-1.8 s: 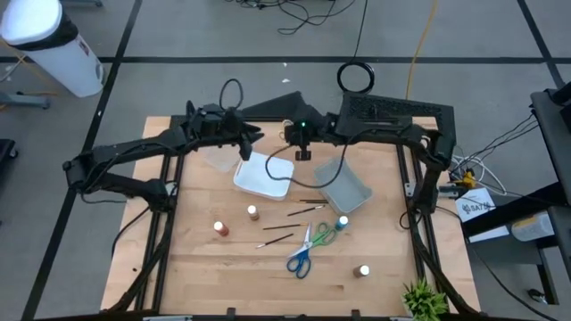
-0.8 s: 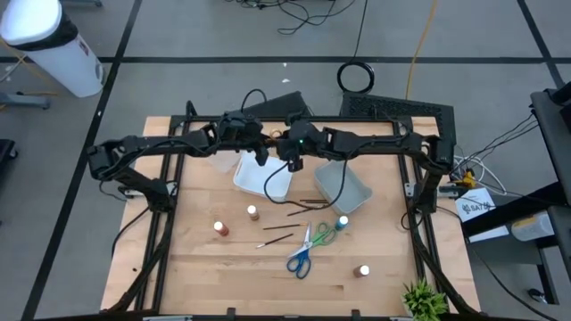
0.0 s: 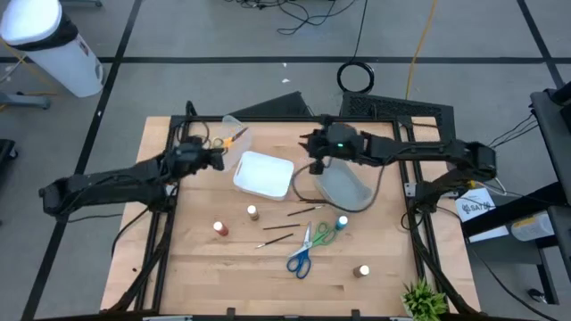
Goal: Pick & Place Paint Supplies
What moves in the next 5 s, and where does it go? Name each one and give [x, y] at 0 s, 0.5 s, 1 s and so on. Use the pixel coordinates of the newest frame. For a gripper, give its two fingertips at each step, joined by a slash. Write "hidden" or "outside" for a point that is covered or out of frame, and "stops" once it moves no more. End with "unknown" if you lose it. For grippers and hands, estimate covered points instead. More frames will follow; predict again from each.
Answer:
yellow-handled scissors: [231, 139] [225, 147] stops
grey plastic bin: [344, 185] [344, 185] [344, 185] [341, 184] [339, 183] [333, 173] [326, 161] [324, 159] [323, 154] stops
thin black paintbrush: [312, 201] [312, 201] [312, 201] [312, 201] [312, 201] [311, 195] [310, 189] [310, 188] [312, 191] [314, 195] [313, 196]
robot's left gripper: [222, 149]/[223, 149] [213, 151]/[220, 150] [216, 133]/[228, 139] [225, 143]/[236, 150] [232, 154]/[243, 159] stops
robot's right gripper: [298, 140]/[299, 136] [310, 133]/[312, 129] [311, 156]/[313, 150] [350, 184]/[353, 180] [364, 212]/[365, 210] [343, 195]/[344, 194] [331, 171]/[332, 170] [316, 182]/[316, 181] [298, 197]/[298, 191] [306, 198]/[306, 189] [312, 202]/[312, 200]

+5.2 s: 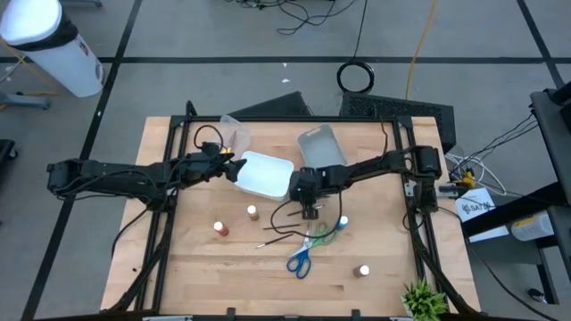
grey plastic bin: [323, 152] [327, 164] [327, 165] [330, 164] [333, 162] stops
thin black paintbrush: [312, 196] hidden hidden hidden [313, 197] [311, 198] [310, 200] [314, 191] [328, 167] [330, 173] [330, 174]
thin black paintbrush: [308, 210] [319, 212] [322, 213] stops
robot's right gripper: [314, 201]/[314, 200] [310, 209]/[310, 209] [305, 206]/[305, 206] [294, 194]/[294, 186] [294, 196]/[294, 189] [298, 194]/[298, 194] [292, 204]/[292, 204] [290, 187]/[290, 187] [317, 146]/[317, 146] [317, 154]/[322, 146] [299, 208]/[300, 198]

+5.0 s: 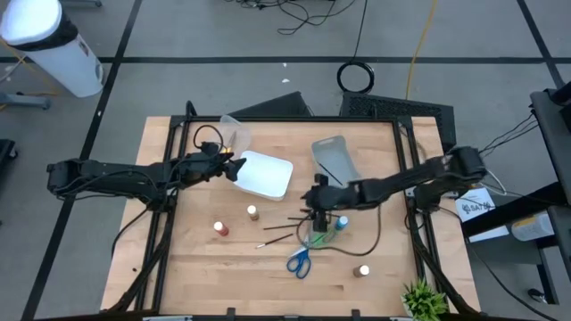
thin black paintbrush: [325, 213] [325, 213] [325, 213] [318, 210] [310, 164] [299, 190] [290, 195] stops
robot's right gripper: [299, 208]/[300, 198] [300, 210]/[300, 202] [308, 206]/[308, 206] [293, 203]/[293, 203] [313, 161]/[313, 161] [331, 148]/[331, 148] [298, 206]/[300, 196] [298, 228]/[297, 218] [300, 230]/[300, 223] [304, 224]/[304, 224] [292, 224]/[292, 223]

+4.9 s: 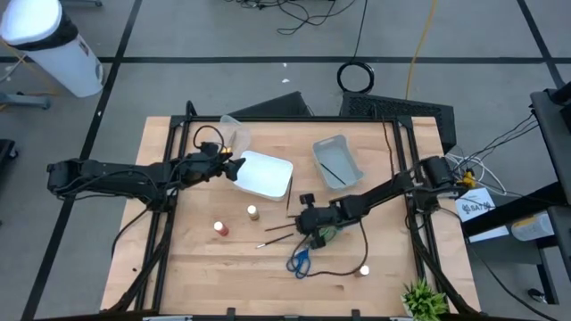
thin black paintbrush: [285, 226] [307, 197] [328, 168] [336, 157] stops
blue paint bottle: [342, 223] [342, 223] [342, 223] [342, 223] [342, 223] [341, 223] [341, 224] [333, 219] [319, 210] [311, 204] [310, 204]
robot's left gripper: [234, 154]/[246, 159] [234, 154]/[246, 159] [235, 155]/[247, 160] [235, 155]/[247, 160] [233, 158]/[245, 164] [236, 157]/[248, 163] [242, 156]/[252, 165] [242, 157]/[252, 166] [265, 166]/[268, 179] [307, 189]/[311, 211] [315, 192]/[318, 210]
robot's right gripper: [294, 224]/[294, 224] [298, 206]/[298, 206] [341, 163]/[341, 163] [337, 167]/[342, 161] [343, 212]/[343, 202] [350, 225]/[351, 214] [341, 232]/[340, 218] [335, 231]/[334, 225] [312, 210]/[312, 204] [306, 209]/[306, 204] [306, 212]/[306, 206]

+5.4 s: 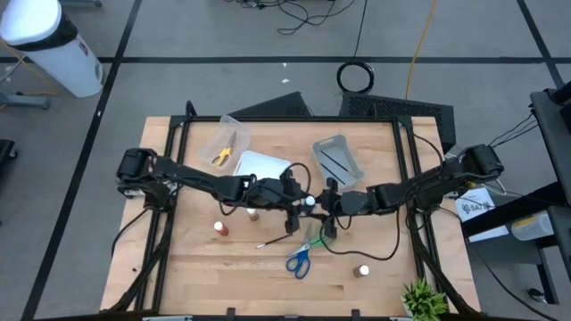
black paintbrush with silver ferrule: [307, 216] [307, 216] [307, 216] [307, 216] [307, 216] [307, 216] [308, 216] [311, 217] [316, 215] [330, 189] [336, 169]
blue paint bottle: [309, 203] [274, 179] [247, 160] [252, 163] stops
robot's left gripper: [314, 196]/[316, 203] [266, 158]/[270, 163] [248, 154]/[253, 158] [254, 157]/[259, 161] [250, 152]/[262, 163] stops
robot's right gripper: [306, 214]/[307, 203] [314, 214]/[316, 199] [314, 213]/[315, 198] [314, 213]/[315, 198] [314, 213]/[316, 198] [324, 217]/[325, 202] [322, 221]/[322, 209] [333, 217]/[333, 217] [324, 220]/[324, 220] [328, 186]/[328, 186] [343, 168]/[343, 167]

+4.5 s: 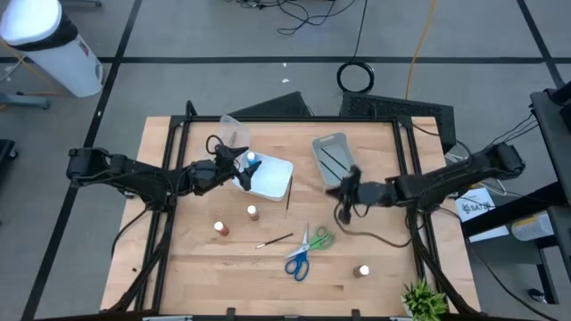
black paintbrush with silver ferrule: [329, 190] [336, 171] [335, 166] stops
black paintbrush with silver ferrule: [275, 241] [275, 241] [275, 241] [275, 241] [275, 241] [275, 241] [275, 241] [275, 241] [273, 236] [271, 230] [270, 229]
robot's left gripper: [250, 148]/[262, 162] [250, 148]/[262, 162] [250, 148]/[262, 162] [250, 151]/[262, 164] [250, 151]/[262, 164] [264, 166]/[270, 182] [268, 220]/[272, 239] [262, 242]/[265, 250] [259, 249]/[259, 249] [258, 248]/[258, 248] [265, 235]/[266, 235]
robot's right gripper: [326, 190]/[326, 190] [343, 168]/[343, 167] [333, 180]/[335, 175] [324, 205]/[323, 198] [322, 206]/[322, 199] [322, 206]/[322, 199] [322, 206]/[322, 199] [322, 205]/[322, 198] [321, 204]/[321, 197] [321, 204]/[321, 197] [316, 206]/[316, 200]

